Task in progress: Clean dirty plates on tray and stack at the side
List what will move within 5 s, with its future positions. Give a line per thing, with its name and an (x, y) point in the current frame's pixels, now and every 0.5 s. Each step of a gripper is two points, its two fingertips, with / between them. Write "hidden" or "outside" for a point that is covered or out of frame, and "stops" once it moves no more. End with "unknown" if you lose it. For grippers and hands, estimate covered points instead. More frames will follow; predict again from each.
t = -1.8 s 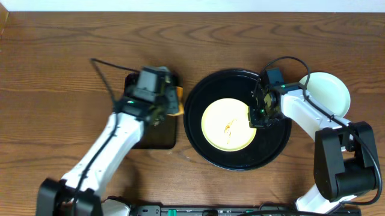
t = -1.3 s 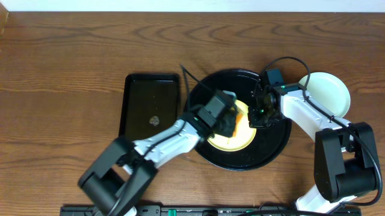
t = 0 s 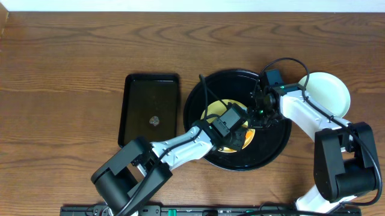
yellow plate: (227, 125) (228, 125) (225, 120) (226, 105) (238, 95) (244, 94) (252, 88) (270, 86) (293, 87) (313, 91) (324, 98)
green and orange sponge: (243, 136) (221, 116) (194, 116) (163, 112) (145, 114) (146, 117) (146, 117) (147, 116) stops
robot's left gripper: (238, 137)/(239, 137) (208, 110)/(209, 110) (197, 111)/(198, 111) (153, 106)/(154, 106) (139, 111)/(141, 110) (141, 115)/(142, 115) (141, 115)/(142, 115) (141, 114)/(142, 114) (144, 112)/(145, 112) (141, 112)/(150, 112) (139, 112)/(153, 112)
robot's right gripper: (253, 126)/(253, 126) (253, 126)/(253, 126) (251, 122)/(251, 122) (249, 98)/(249, 98) (269, 85)/(269, 85) (267, 87)/(267, 87) (275, 83)/(275, 83) (278, 81)/(278, 81) (311, 86)/(311, 86) (353, 97)/(357, 100) (318, 94)/(332, 101)

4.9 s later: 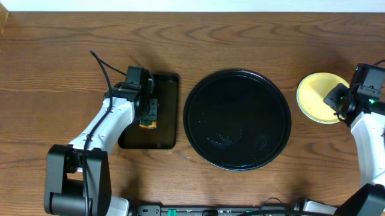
robot's left gripper: (139, 113)/(152, 113) (130, 111)/(152, 109) (120, 136)/(144, 132) (112, 142)/(137, 139) (112, 142)/(137, 139) (112, 142)/(137, 139) (112, 142)/(137, 139) (112, 142)/(137, 139) (112, 142)/(137, 139) (103, 143)/(128, 137) (99, 127)/(122, 122)
robot's right gripper: (332, 96)/(345, 105) (281, 101)/(306, 107) (282, 120)/(312, 125) (289, 130)/(323, 131) (287, 140)/(320, 142) (292, 128)/(328, 127) (283, 121)/(318, 117) (279, 124)/(312, 121) stops

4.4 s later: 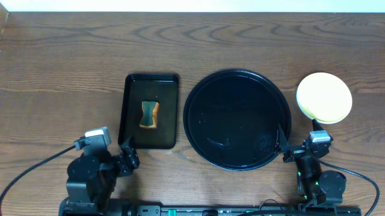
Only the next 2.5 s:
robot's left gripper: (105, 143)/(131, 138) (99, 131)/(123, 125) (106, 124)/(130, 122) stops

